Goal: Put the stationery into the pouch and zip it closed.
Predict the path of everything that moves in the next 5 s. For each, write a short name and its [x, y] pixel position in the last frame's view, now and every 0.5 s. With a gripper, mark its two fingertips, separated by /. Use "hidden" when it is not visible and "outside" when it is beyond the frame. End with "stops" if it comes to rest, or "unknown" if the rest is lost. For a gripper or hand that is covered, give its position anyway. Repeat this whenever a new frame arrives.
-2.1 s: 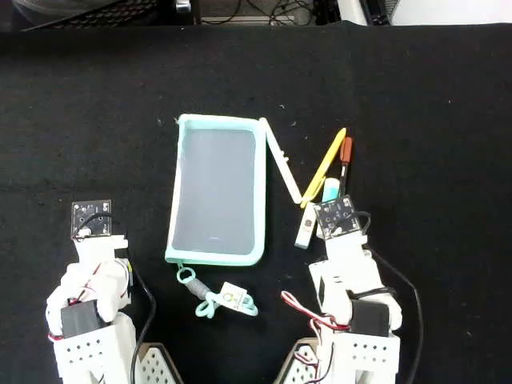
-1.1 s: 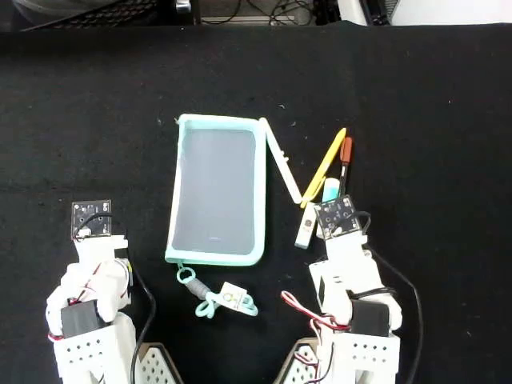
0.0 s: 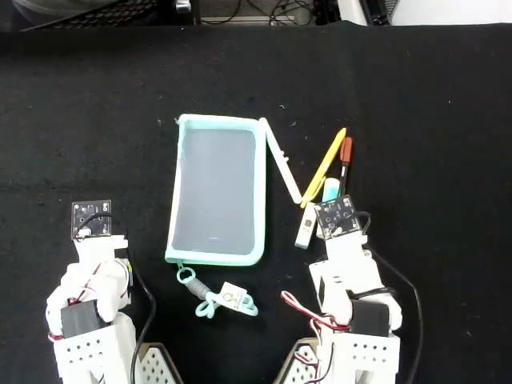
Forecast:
right gripper: [321, 242]/[327, 241] [303, 249]/[309, 247] [285, 256]/[291, 252] [270, 260]/[277, 256] [270, 255]/[279, 249] [269, 252]/[280, 244] [268, 252]/[283, 242] [263, 254]/[284, 238] [247, 273]/[265, 254] [232, 292]/[246, 270] [250, 279]/[266, 262]

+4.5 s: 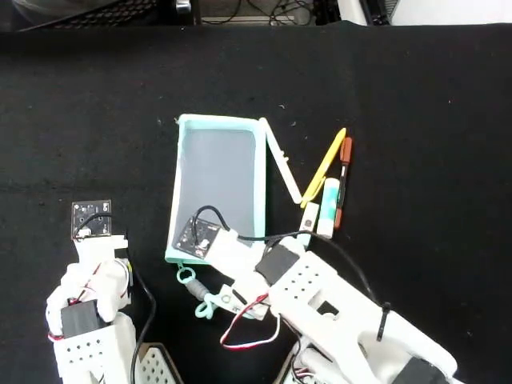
right gripper: [232, 292]/[246, 270] [250, 279]/[266, 262] [268, 267]/[286, 253] [286, 254]/[306, 245] [300, 248]/[311, 244] [309, 241]/[318, 238] [318, 234]/[325, 232] stops

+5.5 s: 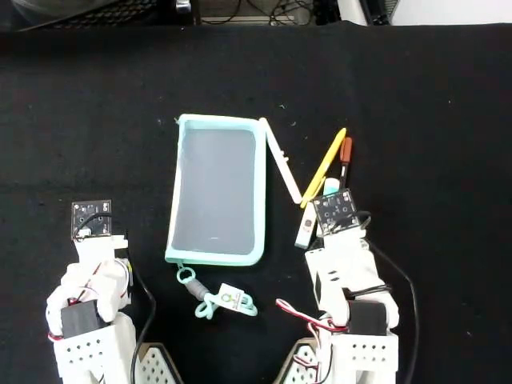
mint-trimmed translucent zipper pouch: [217, 190] [217, 190] [217, 190] [217, 190] [215, 188] [213, 186] [211, 187] [209, 189] [215, 189] [222, 190] [229, 191]
right gripper: [318, 234]/[324, 232] [306, 230]/[313, 228] [285, 227]/[294, 222] [252, 253]/[268, 238] [244, 264]/[261, 247] [231, 271]/[246, 252] [214, 290]/[225, 267] [197, 308]/[204, 283] [225, 296]/[232, 276] [265, 277]/[271, 264] [304, 257]/[310, 251]

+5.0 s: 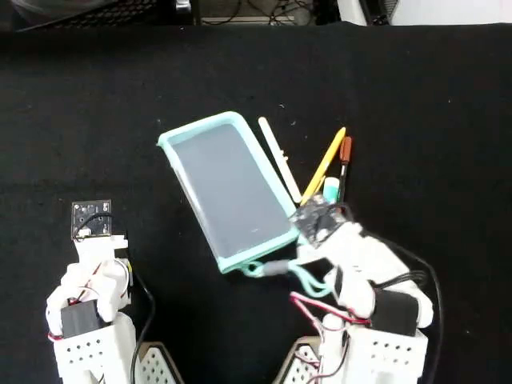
mint-trimmed translucent zipper pouch: [229, 191] [229, 191] [229, 191] [229, 191] [229, 191] [230, 184] [237, 158] [237, 157] [231, 165] [224, 165] [218, 163]
white pen: [281, 161] [281, 161] [281, 161] [281, 161] [281, 161] [282, 157] [283, 150] stops
yellow pen: [323, 168] [323, 168] [323, 168] [323, 168] [323, 168] [325, 167] [331, 165] stops
left gripper: [117, 261]/[124, 260] [117, 261]/[124, 260] [117, 261]/[124, 260] [117, 261]/[124, 260] [117, 261]/[124, 260] [117, 261]/[124, 260] [117, 261]/[124, 260] [117, 261]/[124, 260] [114, 244]/[121, 244] [109, 197]/[124, 194] [127, 206]/[161, 205]
right gripper: [304, 257]/[310, 251] [300, 259]/[316, 247] [266, 279]/[284, 261] [261, 284]/[276, 264] [263, 281]/[272, 266] [278, 257]/[285, 250] [297, 206]/[305, 200] [272, 205]/[281, 199] [240, 214]/[248, 206] [212, 203]/[220, 195] [194, 207]/[201, 199]

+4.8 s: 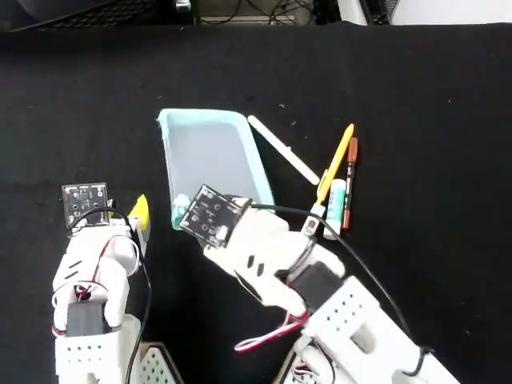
mint-trimmed translucent zipper pouch: [214, 166] [222, 158] [221, 157] [220, 156] [223, 153] [226, 149] [225, 149] [224, 149] stops
left gripper: [114, 200]/[143, 194] [148, 215]/[187, 220] [150, 212]/[188, 219] [151, 208]/[184, 217] [146, 203]/[166, 207] [140, 197]/[148, 198] [151, 198]/[163, 200] [165, 201]/[188, 205] [169, 198]/[196, 205] [170, 199]/[196, 205] [164, 199]/[190, 204]
right gripper: [192, 209]/[199, 200] [197, 205]/[205, 197] [197, 205]/[205, 197] [199, 204]/[207, 196] [208, 198]/[216, 190] [217, 192]/[226, 185] [217, 194]/[225, 187] [213, 198]/[222, 190] stops

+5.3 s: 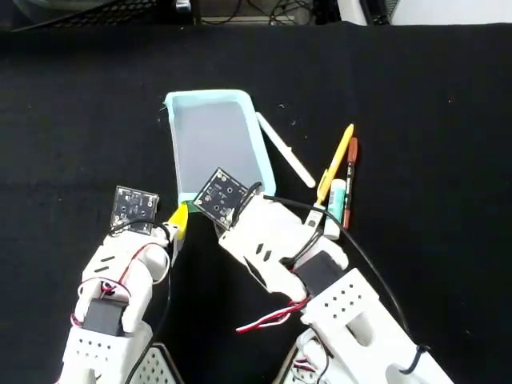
mint-trimmed translucent zipper pouch: [218, 149] [210, 150] [194, 146] [175, 158] [164, 171] [172, 169] [171, 167] [165, 165] [167, 169] [164, 172] [158, 173]
left gripper: [158, 197]/[185, 202] [162, 198]/[167, 198] [131, 182]/[137, 183] [107, 180]/[113, 180] [93, 175]/[99, 174] [108, 161]/[114, 160] [114, 157]/[121, 156] [109, 156]/[116, 156] [112, 162]/[120, 161] [112, 163]/[119, 162] [102, 165]/[110, 164]
right gripper: [214, 201]/[222, 193] [214, 201]/[222, 193] [246, 175]/[257, 168] [258, 163]/[271, 153] [250, 157]/[265, 144] [246, 157]/[261, 144] [247, 161]/[262, 148] [247, 162]/[262, 150] [247, 168]/[264, 152] [252, 184]/[277, 156] [293, 150]/[310, 134]

